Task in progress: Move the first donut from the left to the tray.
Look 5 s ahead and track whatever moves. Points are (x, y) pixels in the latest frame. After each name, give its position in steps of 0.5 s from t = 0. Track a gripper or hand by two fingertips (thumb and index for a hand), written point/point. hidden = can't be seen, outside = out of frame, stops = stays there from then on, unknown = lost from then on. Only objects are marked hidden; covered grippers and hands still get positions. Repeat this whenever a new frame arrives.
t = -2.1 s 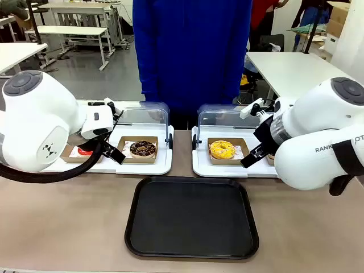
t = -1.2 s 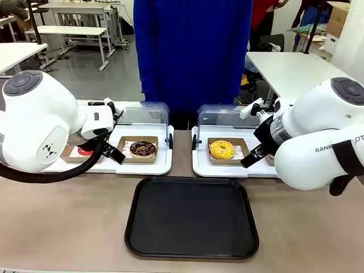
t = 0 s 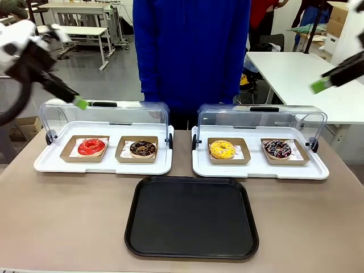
robot's left gripper: (83, 108)/(76, 98) (30, 107)/(34, 95) (31, 104)/(36, 91) stops
robot's right gripper: (323, 81)/(312, 90) (363, 83)/outside outside stops

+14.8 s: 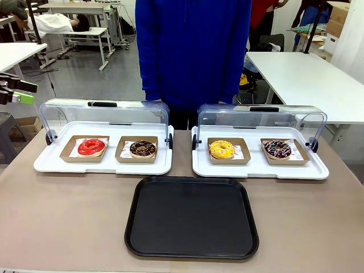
hand on the left: (160, 114)/(156, 119) (158, 113)/(155, 119) (131, 100)/(128, 108) (87, 82)/(83, 96) (77, 89)/(72, 104) stops
robot's left gripper: (33, 102)/(36, 90) (33, 102)/(36, 90) (33, 102)/(36, 90) (33, 102)/(36, 90) (33, 102)/(36, 90) (33, 102)/(36, 90) (33, 102)/(36, 90) (33, 102)/(36, 89) (39, 103)/(44, 87) (49, 132)/(56, 115) (60, 150)/(67, 132)

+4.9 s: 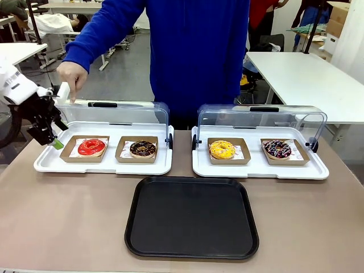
red glazed donut in paper box: (85, 148) (85, 148) (85, 148) (85, 148) (85, 148) (85, 148) (86, 148) (87, 147) (88, 145) (88, 145) (89, 141)
hand on the left: (78, 89)/(72, 104) (78, 89)/(72, 104) (78, 89)/(73, 104) (78, 89)/(73, 104) (78, 89)/(73, 104) (79, 89)/(73, 104) (80, 89)/(73, 104) (80, 89)/(73, 104) (96, 88)/(88, 100) (131, 96)/(125, 103) (156, 113)/(153, 118)
robot's left gripper: (60, 148)/(66, 130) (60, 157)/(67, 139) (61, 158)/(68, 140) (63, 162)/(70, 145) (63, 163)/(70, 145) (65, 164)/(72, 146) (67, 163)/(72, 152) (68, 162)/(72, 155) (69, 159)/(70, 159) (69, 159)/(69, 158) (70, 152)/(70, 152)

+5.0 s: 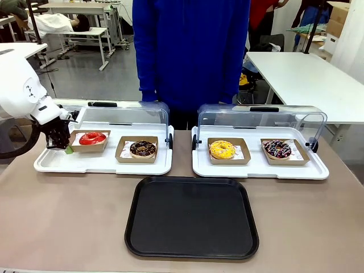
red glazed donut in paper box: (89, 141) (98, 134) (114, 138) (127, 145) (144, 157) (167, 176) (191, 195) (196, 206) (195, 210) stops
robot's left gripper: (70, 152)/(70, 152) (78, 146)/(78, 146) (95, 153)/(95, 153) (111, 162)/(112, 162) (111, 163)/(111, 162) (150, 182)/(150, 182) (171, 212)/(171, 212) (177, 227)/(177, 226) (175, 236)/(176, 229) (175, 240)/(176, 222) (173, 242)/(174, 211)

